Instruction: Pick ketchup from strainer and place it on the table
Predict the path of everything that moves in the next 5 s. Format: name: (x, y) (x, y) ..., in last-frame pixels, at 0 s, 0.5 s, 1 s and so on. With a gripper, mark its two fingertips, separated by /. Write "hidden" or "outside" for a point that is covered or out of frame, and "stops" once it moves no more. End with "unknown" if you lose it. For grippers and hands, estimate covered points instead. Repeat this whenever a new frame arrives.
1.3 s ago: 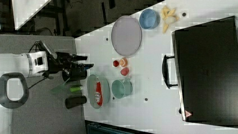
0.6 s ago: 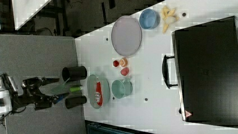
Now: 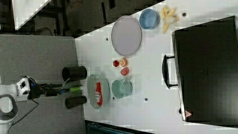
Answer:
red ketchup bottle: (99, 92) (99, 92) (99, 92) (99, 92) (98, 92) (98, 92) (89, 88) (80, 85) (71, 81) (92, 72) (111, 72)
black robot gripper: (64, 85)/(70, 90) (67, 91)/(73, 93) (78, 93)/(83, 94) (95, 93)/(100, 93) (97, 92)/(101, 92) (97, 91)/(101, 91) (89, 88)/(92, 88) (81, 84)/(84, 84) (73, 80)/(76, 81) (94, 71)/(97, 71) (112, 71)/(116, 72)

